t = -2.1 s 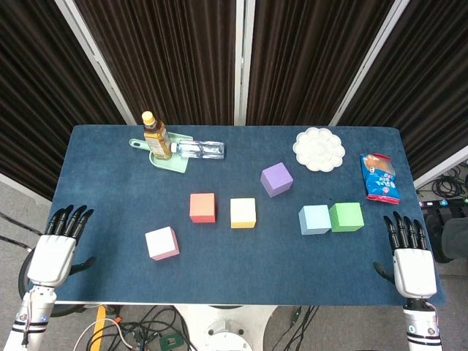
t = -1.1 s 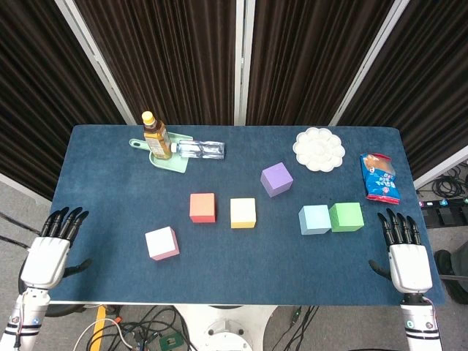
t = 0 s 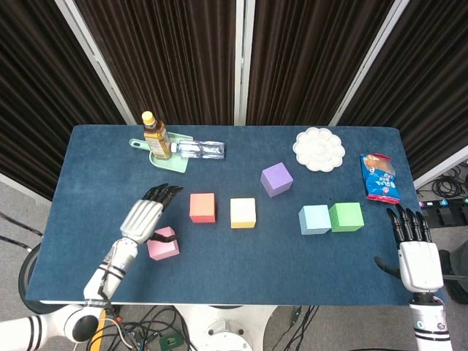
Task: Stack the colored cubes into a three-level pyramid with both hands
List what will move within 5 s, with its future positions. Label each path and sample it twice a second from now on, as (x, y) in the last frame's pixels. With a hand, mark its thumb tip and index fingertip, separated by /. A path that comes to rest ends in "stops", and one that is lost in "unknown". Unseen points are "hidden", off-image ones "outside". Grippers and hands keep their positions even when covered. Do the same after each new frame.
red cube: (203, 208) (203, 208) (203, 208) (203, 210) (207, 212) (214, 217) (218, 216) (219, 214) stops
left robot hand: (176, 237)/(182, 188) (192, 230)/(198, 183) (201, 226)/(205, 181) (205, 223)/(208, 184) (210, 224)/(213, 187) (217, 228)/(221, 191) (221, 227)/(225, 191) (223, 224)/(226, 189) stops
right robot hand: (376, 257)/(388, 209) (381, 255)/(396, 207) (384, 255)/(399, 207) (385, 256)/(399, 208) (385, 257)/(401, 208) (387, 257)/(402, 209) (387, 259)/(402, 210) (386, 260)/(399, 212) stops

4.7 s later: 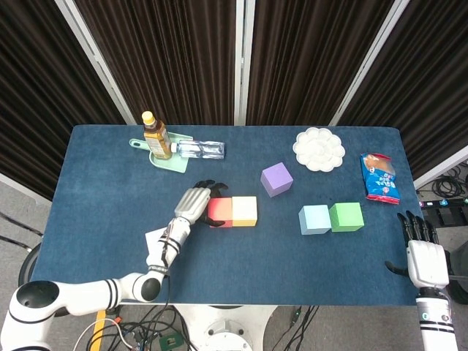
left robot hand: (224, 222)/(227, 187) (224, 222)/(227, 187) (224, 222)/(227, 187) (225, 222)/(228, 187) (225, 222)/(227, 187) (224, 222)/(227, 187) (225, 222)/(228, 187) (225, 223)/(228, 186) (223, 225)/(227, 183) (206, 226)/(211, 179) (148, 233)/(153, 183)
right robot hand: (386, 262)/(398, 214) (386, 262)/(398, 214) (387, 262)/(399, 214) (387, 263)/(400, 215) (387, 263)/(400, 215) (387, 263)/(401, 215) (388, 263)/(401, 215) (388, 264)/(401, 216) (388, 264)/(400, 216) (382, 255)/(391, 205) (359, 219)/(357, 166)

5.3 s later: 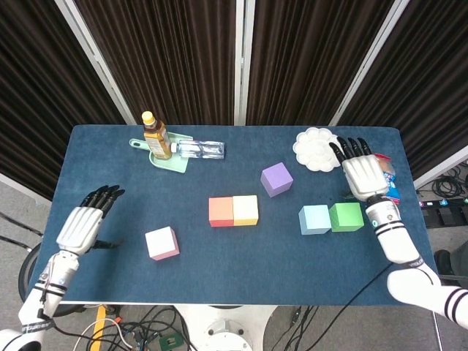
purple cube: (276, 179) (276, 179) (277, 180) (277, 182) (276, 185) (285, 197) (282, 205) (281, 208) (279, 210) (277, 212) (275, 212)
left robot hand: (121, 242)/(124, 191) (108, 241)/(107, 189) (104, 242)/(101, 190) (104, 243)/(101, 192) (108, 243)/(105, 192) (111, 240)/(109, 190) (113, 243)/(112, 193) (115, 245)/(115, 195) (113, 247)/(113, 197) stops
right robot hand: (344, 196)/(330, 143) (312, 196)/(292, 152) (290, 194)/(269, 154) (284, 194)/(264, 153) (284, 197)/(267, 152) (290, 210)/(281, 163) (287, 217)/(278, 170) (284, 220)/(277, 173) (281, 223)/(274, 178) (278, 224)/(268, 181) (274, 223)/(262, 180)

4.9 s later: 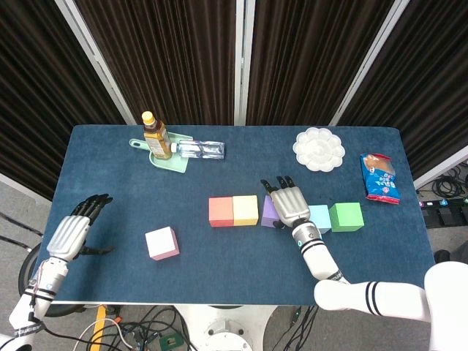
right robot hand: (273, 223)/(262, 181) (275, 222)/(260, 179) (273, 222)/(257, 180) (270, 222)/(254, 179) (269, 221)/(253, 180) (268, 221)/(251, 180) (268, 221)/(250, 181) (268, 221)/(251, 181) (269, 223)/(252, 182) (274, 225)/(256, 182) (282, 218)/(268, 172)

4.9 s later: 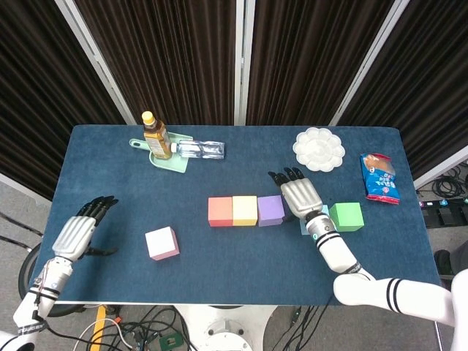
left robot hand: (117, 249)/(118, 200) (115, 248)/(115, 199) (115, 249)/(115, 200) (115, 249)/(116, 199) (116, 248)/(116, 198) (117, 248)/(117, 199) (116, 248)/(118, 199) (117, 249)/(118, 199) (118, 248)/(119, 198) (122, 249)/(125, 199) (123, 251)/(127, 201)
right robot hand: (283, 219)/(268, 173) (280, 215)/(266, 169) (275, 220)/(261, 173) (288, 212)/(276, 165) (285, 209)/(274, 164) (283, 211)/(269, 166) (279, 212)/(265, 167) (281, 212)/(268, 167) (306, 216)/(288, 169) (325, 228)/(303, 183) (326, 233)/(304, 190)

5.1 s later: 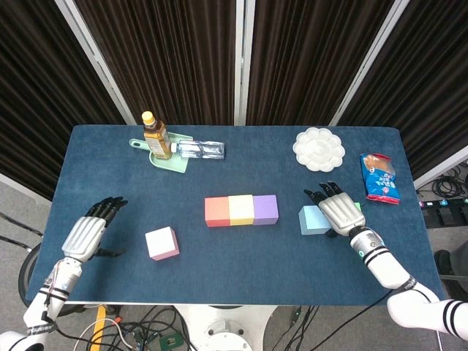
light blue cube: (314, 219) (316, 220) (308, 212) (278, 204) (261, 201) (258, 201) (257, 200) (256, 199) stops
right robot hand: (325, 233)/(304, 191) (320, 233)/(301, 190) (313, 225)/(294, 180) (284, 217)/(263, 170) (266, 213)/(245, 168) (262, 212)/(242, 168) (261, 212)/(240, 167) (260, 211)/(238, 167) stops

